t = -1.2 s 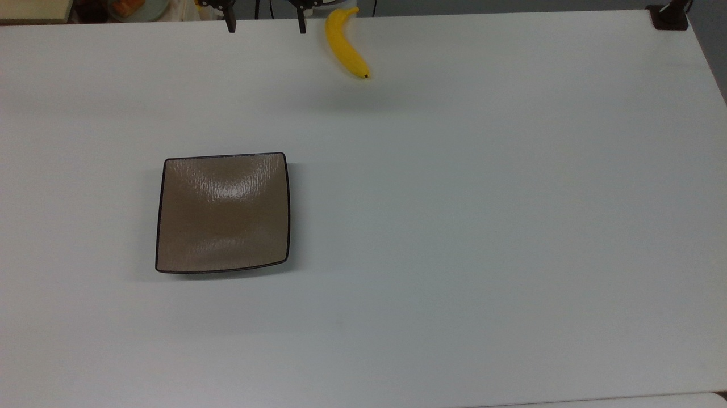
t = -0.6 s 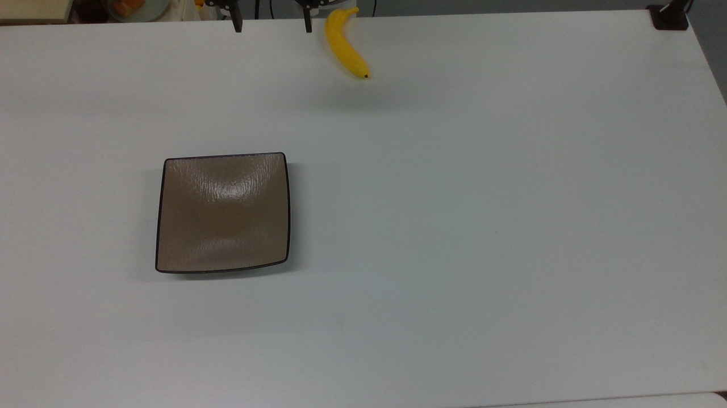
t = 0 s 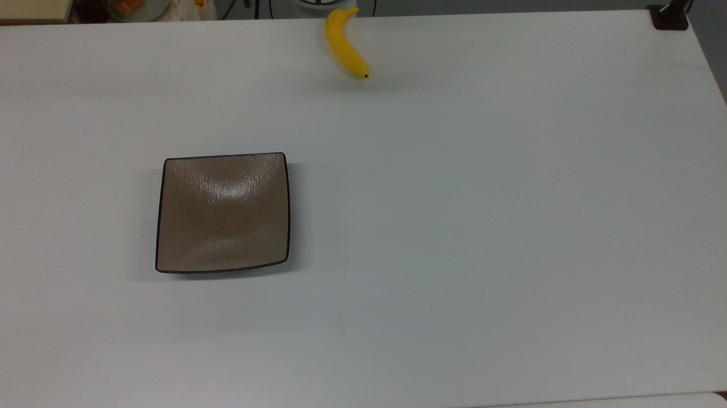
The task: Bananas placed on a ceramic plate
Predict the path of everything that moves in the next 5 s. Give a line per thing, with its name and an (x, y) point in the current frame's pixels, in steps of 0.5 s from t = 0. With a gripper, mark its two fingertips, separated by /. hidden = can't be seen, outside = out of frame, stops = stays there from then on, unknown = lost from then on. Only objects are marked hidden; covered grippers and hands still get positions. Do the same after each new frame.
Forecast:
yellow banana: (343, 44) (343, 44) (343, 44) (343, 44) (343, 44) (343, 44) (343, 44) (343, 44) (344, 44) (346, 21) (338, 3)
gripper: (251, 3)/(315, 0) outside outside outside (311, 27)/(353, 16) (314, 42)/(355, 32) (318, 45)/(356, 35) (326, 47)/(349, 40) (331, 47)/(345, 43) (328, 15)/(344, 11) outside

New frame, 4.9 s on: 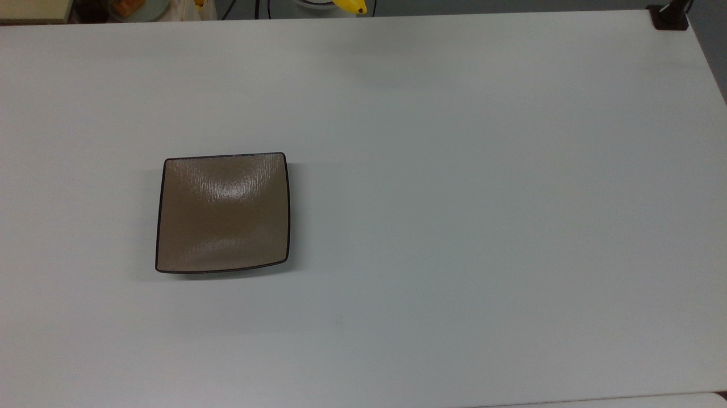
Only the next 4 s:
yellow banana: (344, 1) (314, 8) (269, 76) (237, 144) (218, 193) (213, 208) (210, 215) (211, 221) (211, 221)
gripper: outside (295, 3)/outside (251, 74)/(272, 70) (222, 148)/(243, 144) (200, 199)/(220, 197) (199, 212)/(218, 210) (181, 210)/(218, 207) (154, 143)/(213, 139) outside

